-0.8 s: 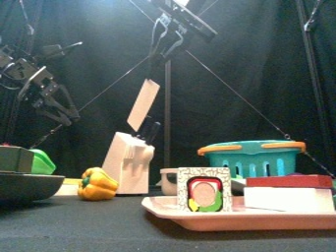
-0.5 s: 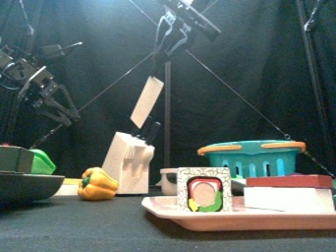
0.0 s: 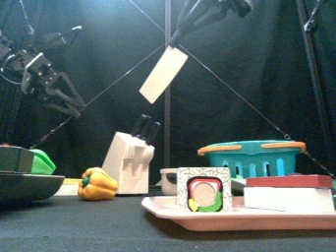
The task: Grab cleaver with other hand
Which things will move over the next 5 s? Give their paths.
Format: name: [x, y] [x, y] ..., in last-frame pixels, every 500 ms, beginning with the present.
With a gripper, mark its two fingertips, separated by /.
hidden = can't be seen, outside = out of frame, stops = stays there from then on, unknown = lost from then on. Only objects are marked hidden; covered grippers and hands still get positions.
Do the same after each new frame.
toy cleaver with black handle: [166, 70] [183, 61] [192, 56] [188, 53] [184, 49] [184, 46] [183, 42] [182, 40] [182, 38] [181, 41] [180, 40]
left gripper: [84, 106]/[79, 116] [81, 89]/[84, 103] [78, 65]/[89, 83] [97, 39]/[107, 59] [114, 22]/[123, 42] [123, 40]/[128, 57] [136, 55]/[134, 69] [141, 45]/[139, 61] [141, 31]/[139, 54] [132, 21]/[131, 49] [128, 19]/[129, 49]
right gripper: [177, 33]/[181, 36] [205, 27]/[208, 31] [222, 23]/[225, 27] [219, 21]/[221, 25] [216, 18]/[219, 22] [216, 14]/[219, 19] [216, 10]/[218, 15] [215, 9]/[218, 13] [214, 7]/[217, 11] [212, 10]/[215, 15] [210, 11]/[213, 16]

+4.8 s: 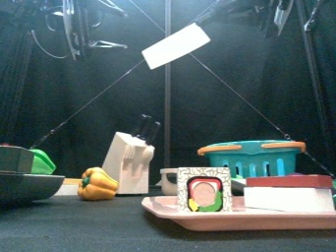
toy cleaver with black handle: [181, 42] [180, 38] [178, 34] [177, 31] [178, 31] [177, 33] [176, 40] [173, 50] [169, 58] [167, 63] [165, 63]
left gripper: [127, 15]/[127, 47] [131, 23]/[132, 51] [135, 32]/[138, 55] [139, 40]/[144, 59] [147, 42]/[146, 51] [150, 42]/[147, 46] [150, 46]/[147, 49] [146, 55]/[144, 58] [143, 62]/[141, 65] [140, 66]/[138, 69] [137, 66]/[134, 69]
right gripper: [211, 13]/[213, 17] [210, 9]/[212, 14] [209, 6]/[212, 11] [208, 3]/[211, 7] [208, 3]/[211, 8] [208, 4]/[211, 10] [210, 7]/[215, 22] [215, 15]/[225, 47] [221, 18]/[235, 59] [225, 19]/[237, 56] [209, 34]/[214, 62]

